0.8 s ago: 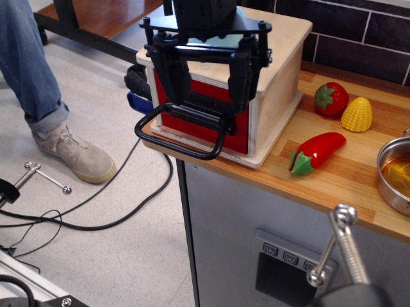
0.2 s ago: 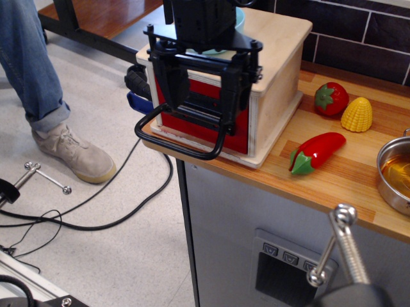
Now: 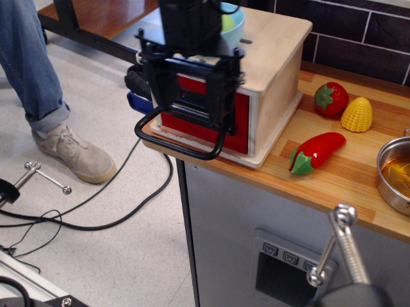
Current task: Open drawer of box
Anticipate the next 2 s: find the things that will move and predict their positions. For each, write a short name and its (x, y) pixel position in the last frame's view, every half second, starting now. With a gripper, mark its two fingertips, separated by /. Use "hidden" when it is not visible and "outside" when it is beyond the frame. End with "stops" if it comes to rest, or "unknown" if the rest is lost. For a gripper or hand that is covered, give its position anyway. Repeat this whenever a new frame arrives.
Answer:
black robot gripper: (164, 111)/(215, 126) (158, 119)/(206, 135) (156, 123)/(201, 139) (160, 126)/(203, 141) (149, 152)/(193, 168)

